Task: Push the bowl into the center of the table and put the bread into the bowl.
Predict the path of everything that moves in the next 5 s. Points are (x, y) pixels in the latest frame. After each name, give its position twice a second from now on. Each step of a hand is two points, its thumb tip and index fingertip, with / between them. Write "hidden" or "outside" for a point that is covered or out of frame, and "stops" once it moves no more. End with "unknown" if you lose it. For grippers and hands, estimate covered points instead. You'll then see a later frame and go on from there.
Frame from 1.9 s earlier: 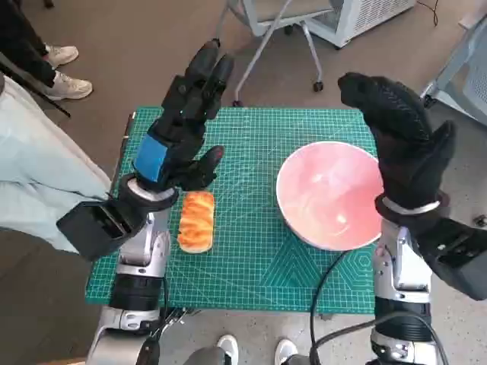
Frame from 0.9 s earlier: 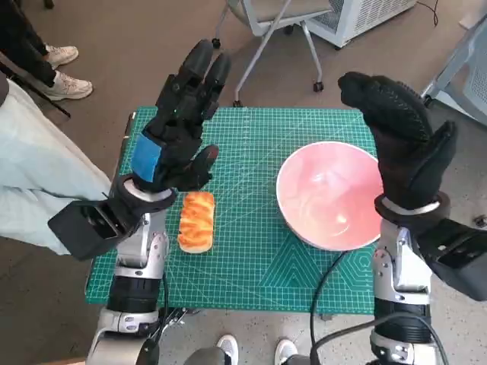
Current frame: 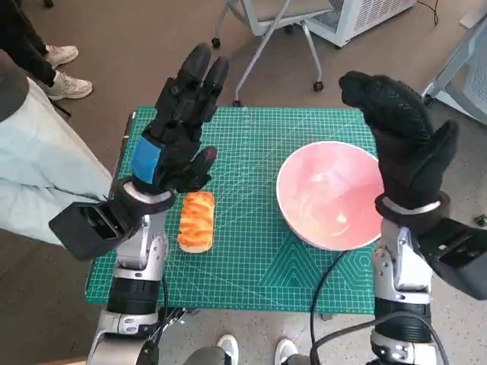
pink bowl: (335, 195) (335, 195) (335, 195) (335, 195) (331, 192) (315, 190) (294, 189) (272, 189) stops
left robot hand: (213, 149)/(224, 59) (210, 148)/(221, 61) (211, 149)/(221, 61) (208, 149)/(217, 62) (200, 149)/(208, 62) (192, 150)/(197, 64) (184, 152)/(187, 67) (177, 154)/(177, 70) (186, 154)/(187, 73) (198, 152)/(201, 69) (223, 155)/(233, 67)
right robot hand: (453, 122)/(345, 77) (485, 133)/(415, 89) (485, 151)/(436, 123) (466, 160)/(420, 146) (432, 157)/(391, 149) (406, 149)/(369, 143) (384, 140)/(348, 136) (361, 132)/(327, 129) (383, 121)/(345, 114) (413, 99)/(364, 82) (442, 109)/(364, 68)

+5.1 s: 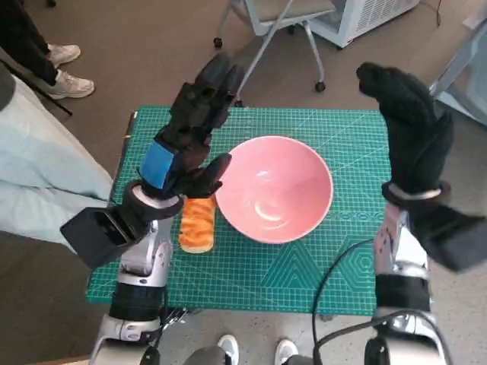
left robot hand: (228, 156)/(240, 67) (237, 156)/(257, 54) (225, 156)/(238, 52) (199, 169)/(207, 67) (185, 188)/(193, 95) (186, 207)/(195, 125) (187, 226)/(197, 155) (187, 238)/(200, 170) (187, 247)/(203, 181) (187, 253)/(205, 189) (188, 254)/(207, 191)
right robot hand: (447, 113)/(363, 67) (428, 122)/(339, 78) (419, 123)/(332, 82) (415, 124)/(329, 85) (414, 124)/(329, 86) (414, 124)/(329, 86) (415, 123)/(329, 86) (415, 122)/(330, 85) stops

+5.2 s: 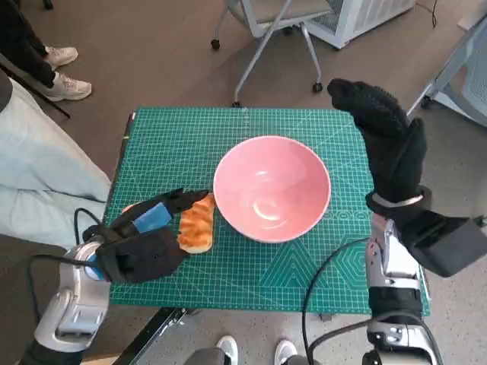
left robot hand: (189, 254)/(208, 192) (193, 252)/(213, 192) (197, 248)/(215, 199) (201, 243)/(217, 206) (199, 243)/(213, 210) (197, 243)/(210, 214) (196, 243)/(208, 216) (195, 245)/(208, 217) (186, 230)/(199, 208) (184, 219)/(197, 197) (181, 227)/(199, 197)

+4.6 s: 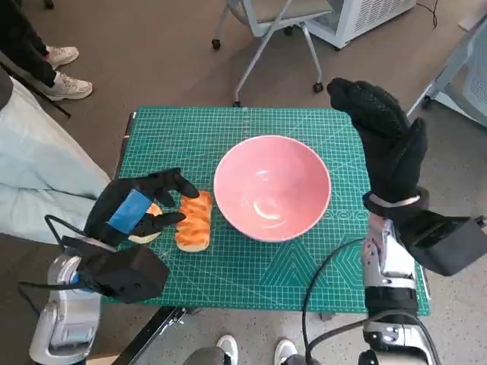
left robot hand: (184, 217)/(197, 195) (181, 230)/(199, 197) (177, 243)/(201, 199) (181, 247)/(197, 185) (186, 243)/(198, 182) (197, 235)/(193, 176) (204, 227)/(199, 176) (204, 230)/(198, 182) (204, 232)/(203, 184) (203, 230)/(208, 185) (203, 226)/(211, 184)
right robot hand: (420, 119)/(333, 82) (420, 119)/(333, 82) (420, 119)/(333, 82) (419, 119)/(332, 83) (420, 119)/(332, 83) (421, 120)/(333, 84) (422, 119)/(333, 82) (425, 119)/(336, 82) (428, 119)/(339, 82) (432, 119)/(343, 83) (436, 119)/(347, 83)

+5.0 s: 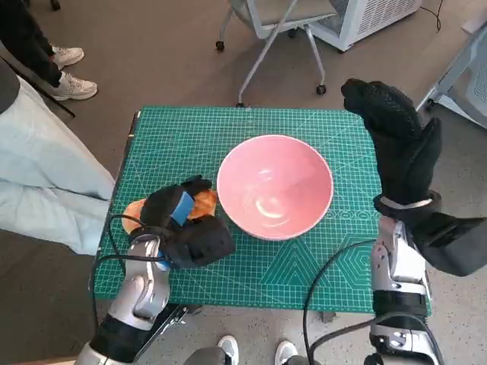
oblong ridged bread: (198, 219) (196, 219) (187, 204) (179, 185) (182, 165) (211, 148) (258, 143) (290, 156) (284, 167) (269, 176) (269, 179)
left robot hand: (203, 226)/(211, 184) (201, 224)/(209, 188) (194, 212)/(202, 173) (190, 189)/(193, 150) (189, 171)/(196, 131) (210, 155)/(225, 114) (253, 150)/(273, 113) (284, 160)/(307, 127) (288, 171)/(313, 124) (285, 182)/(314, 116) (235, 177)/(264, 100)
right robot hand: (436, 119)/(347, 83) (438, 119)/(348, 83) (437, 115)/(348, 80) (435, 117)/(346, 83) (437, 116)/(348, 82) (439, 116)/(350, 81) (447, 120)/(357, 81) (458, 126)/(368, 84) stops

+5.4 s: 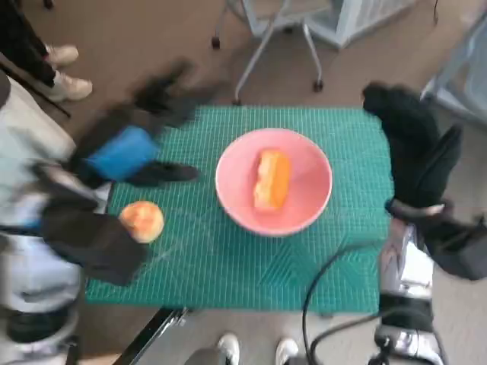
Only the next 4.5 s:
round bread bun: (141, 222) (141, 222) (141, 222) (141, 222) (141, 222) (141, 222) (141, 217) (141, 212) (141, 206) (149, 181)
left robot hand: (196, 173)/(224, 87) (133, 194)/(167, 115) (116, 217)/(150, 138) (121, 224)/(155, 146) (134, 239)/(166, 173) (142, 251)/(173, 191) (144, 246)/(172, 195) (146, 236)/(171, 195) (147, 227)/(169, 195) (156, 201)/(179, 171)

